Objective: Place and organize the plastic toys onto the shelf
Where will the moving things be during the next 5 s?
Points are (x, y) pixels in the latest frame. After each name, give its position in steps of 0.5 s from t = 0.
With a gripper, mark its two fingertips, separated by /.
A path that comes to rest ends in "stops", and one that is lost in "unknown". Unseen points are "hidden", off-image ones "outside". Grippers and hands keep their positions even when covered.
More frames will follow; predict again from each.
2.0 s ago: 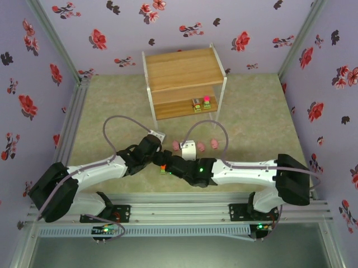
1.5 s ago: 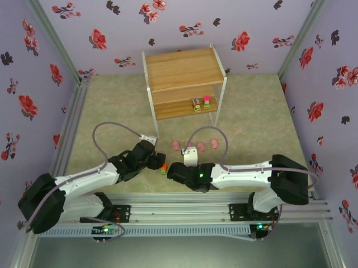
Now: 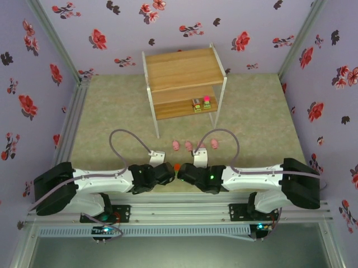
robot's left gripper: (154, 168)/(167, 170) (156, 168)/(168, 170) (157, 169)/(167, 170) (158, 169)/(168, 170) (158, 170)/(167, 171) (159, 171)/(167, 172) (160, 171)/(166, 172) (162, 168)/(167, 169) (167, 157)/(172, 158) (173, 141)/(178, 141) (183, 127)/(188, 127)
robot's right gripper: (192, 165)/(197, 165) (192, 165)/(198, 165) (194, 165)/(199, 165) (194, 165)/(199, 165) (195, 165)/(199, 165) (195, 165)/(200, 165) (195, 165)/(200, 165) (196, 164)/(201, 164) (201, 161)/(206, 161) (206, 158)/(211, 158) (211, 157)/(216, 157)

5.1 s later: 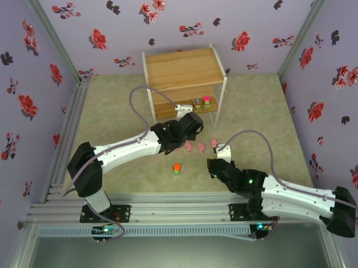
robot's left gripper: (184, 124)/(190, 125) (186, 115)/(191, 115) (181, 112)/(187, 112) (184, 111)/(190, 111) (184, 109)/(189, 109) (183, 109)/(189, 109) (182, 109)/(190, 109) (183, 109)/(192, 109) (183, 113)/(192, 113) (175, 120)/(184, 120) (161, 135)/(171, 137)
robot's right gripper: (211, 158)/(216, 157) (209, 160)/(214, 158) (208, 159)/(213, 158) (208, 159)/(213, 158) (208, 159)/(212, 158) (208, 159)/(212, 158) (207, 160)/(212, 158) (207, 160)/(212, 158) (207, 160)/(213, 158) (205, 161)/(212, 159) (194, 167)/(202, 164)

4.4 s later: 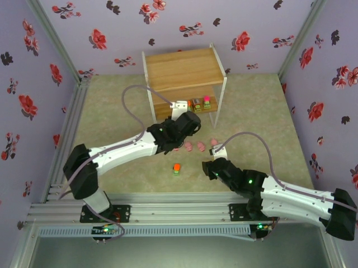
robot's left gripper: (177, 118)/(187, 118) (164, 132)/(174, 133) (151, 143)/(161, 144) (141, 150)/(152, 151) (136, 152)/(147, 152) (134, 153)/(145, 153) stops
robot's right gripper: (205, 161)/(212, 159) (196, 166)/(204, 163) (186, 171)/(195, 167) (173, 175)/(183, 172) (167, 175)/(178, 173) (170, 173)/(179, 172) (171, 173)/(181, 172) (172, 173)/(181, 172) (172, 172)/(179, 172) (175, 173)/(183, 172) (174, 170)/(182, 170)

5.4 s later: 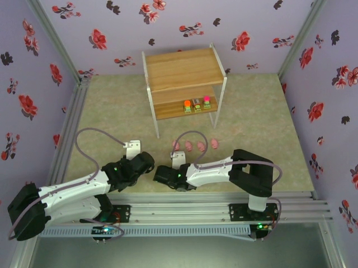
robot's left gripper: (134, 155)/(144, 155) (137, 155)/(149, 155) (144, 155)/(155, 156) (150, 155)/(161, 157) (151, 156)/(162, 158) stops
robot's right gripper: (176, 170)/(181, 169) (181, 162)/(186, 161) (188, 150)/(193, 150) (185, 137)/(190, 137) (181, 128)/(187, 127) (178, 122)/(183, 121) (175, 117)/(180, 116) (174, 113)/(179, 113) (174, 111)/(180, 110) stops

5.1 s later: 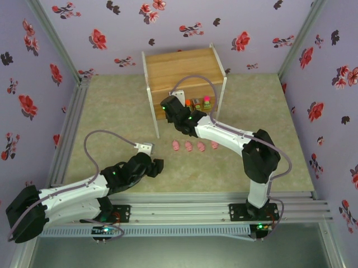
robot's left gripper: (150, 158)/(161, 160) (150, 158)/(161, 160) (151, 158)/(162, 160) (151, 158)/(162, 161) (153, 157)/(164, 159) (156, 155)/(168, 158) (159, 153)/(171, 156) (166, 154)/(177, 157) (175, 155)/(186, 160) (176, 158)/(186, 163) (177, 158)/(188, 163)
robot's right gripper: (173, 109)/(180, 108) (172, 109)/(180, 108) (172, 109)/(180, 108) (175, 111)/(183, 110) (180, 117)/(189, 116) (194, 127)/(202, 125) (207, 134)/(216, 133) (216, 141)/(225, 141) (216, 147)/(226, 147) (214, 148)/(224, 148) (213, 148)/(223, 148)

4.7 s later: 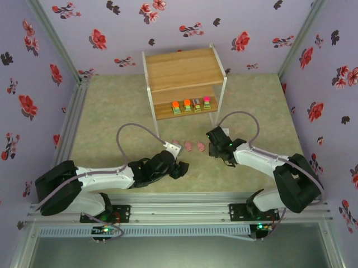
pink toy pig: hidden hidden hidden hidden hidden hidden hidden hidden hidden (220, 86) (216, 69)
robot's right gripper: (214, 148)/(224, 148) (212, 147)/(222, 147) (211, 144)/(220, 144) (211, 145)/(219, 145) (212, 144)/(219, 145) (213, 144)/(219, 144) (216, 140)/(221, 140) (218, 132)/(223, 132) (222, 114)/(228, 114) (216, 91)/(223, 90) (213, 73)/(219, 72)

